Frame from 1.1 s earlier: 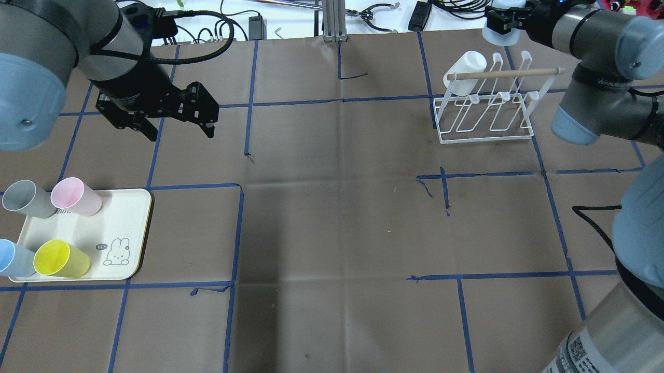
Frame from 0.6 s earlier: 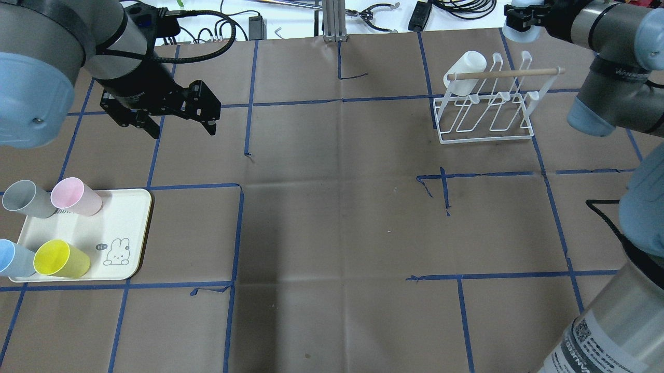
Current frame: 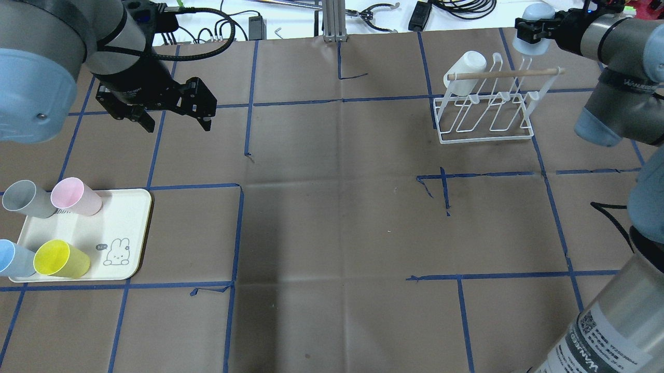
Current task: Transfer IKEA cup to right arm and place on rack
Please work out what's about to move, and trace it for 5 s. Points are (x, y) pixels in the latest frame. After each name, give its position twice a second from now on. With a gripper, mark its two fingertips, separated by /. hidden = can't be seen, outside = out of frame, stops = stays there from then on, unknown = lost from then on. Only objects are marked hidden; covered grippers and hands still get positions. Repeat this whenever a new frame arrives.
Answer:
light blue cup: (533, 29) (527, 44) (521, 58) (516, 70) stops
robot's right gripper: (516, 24)/(540, 17) (514, 35)/(538, 29) (512, 41)/(546, 33) (519, 20)/(556, 11) (515, 15)/(553, 10) (479, 46)/(522, 43) (467, 87)/(519, 88) (454, 106)/(510, 103) stops

